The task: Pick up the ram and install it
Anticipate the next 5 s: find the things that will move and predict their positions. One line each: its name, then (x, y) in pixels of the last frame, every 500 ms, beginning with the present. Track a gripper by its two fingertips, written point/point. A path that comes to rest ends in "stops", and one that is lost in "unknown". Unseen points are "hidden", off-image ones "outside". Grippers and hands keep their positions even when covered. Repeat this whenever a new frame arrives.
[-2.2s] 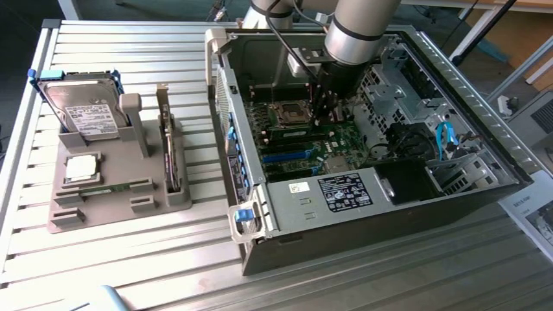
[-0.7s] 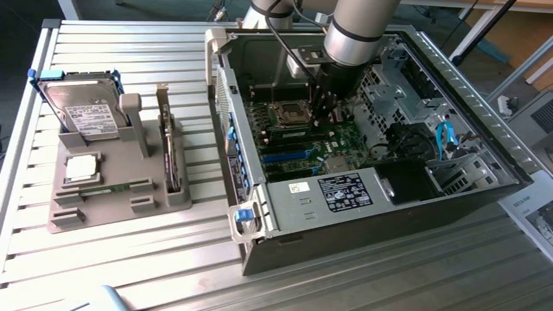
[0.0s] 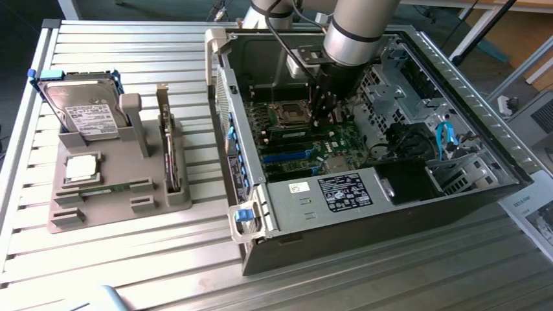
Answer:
black robot gripper: (310, 131)/(309, 128) (310, 132)/(309, 128) (309, 132)/(308, 129) (309, 133)/(308, 129) (309, 133)/(308, 129) (309, 134)/(309, 128) (310, 133)/(309, 126) (311, 132)/(309, 124) (312, 132)/(309, 121) (313, 130)/(310, 119) (314, 127)/(311, 116)

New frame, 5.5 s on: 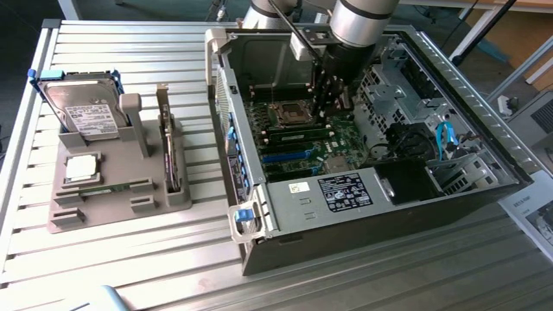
black robot gripper: (315, 124)/(313, 112) (317, 121)/(314, 109) (318, 118)/(315, 106) (320, 114)/(317, 102) (321, 108)/(319, 97) (322, 106)/(319, 95) (323, 105)/(320, 94) stops

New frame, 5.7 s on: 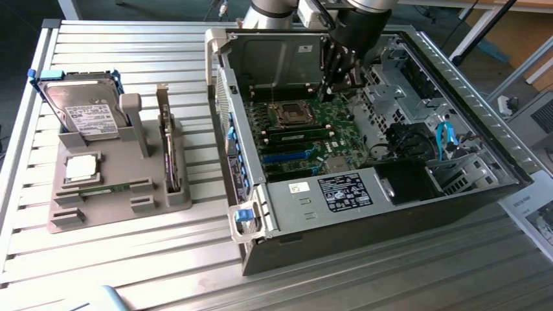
black robot gripper: (322, 100)/(321, 97) (325, 100)/(325, 96) (328, 100)/(328, 96) (331, 99)/(331, 96) (335, 99)/(334, 95) (338, 99)/(337, 95) (339, 99)/(338, 96) (338, 102)/(337, 98) (336, 104)/(336, 101) (335, 108)/(334, 104) (334, 111)/(333, 108)

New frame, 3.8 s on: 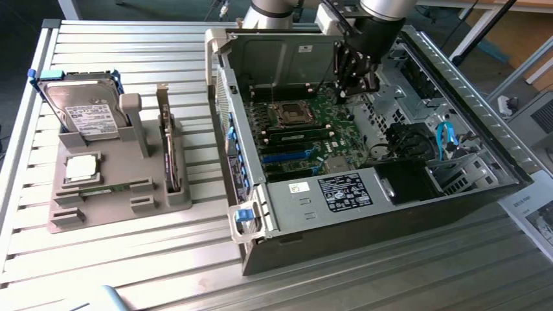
black robot gripper: (337, 103)/(336, 99) (336, 106)/(335, 103) (334, 110)/(334, 106) (333, 113)/(332, 109) (332, 115)/(331, 112) (331, 117)/(330, 113) (330, 119)/(329, 116) (328, 122)/(327, 118) (328, 123)/(327, 120) stops

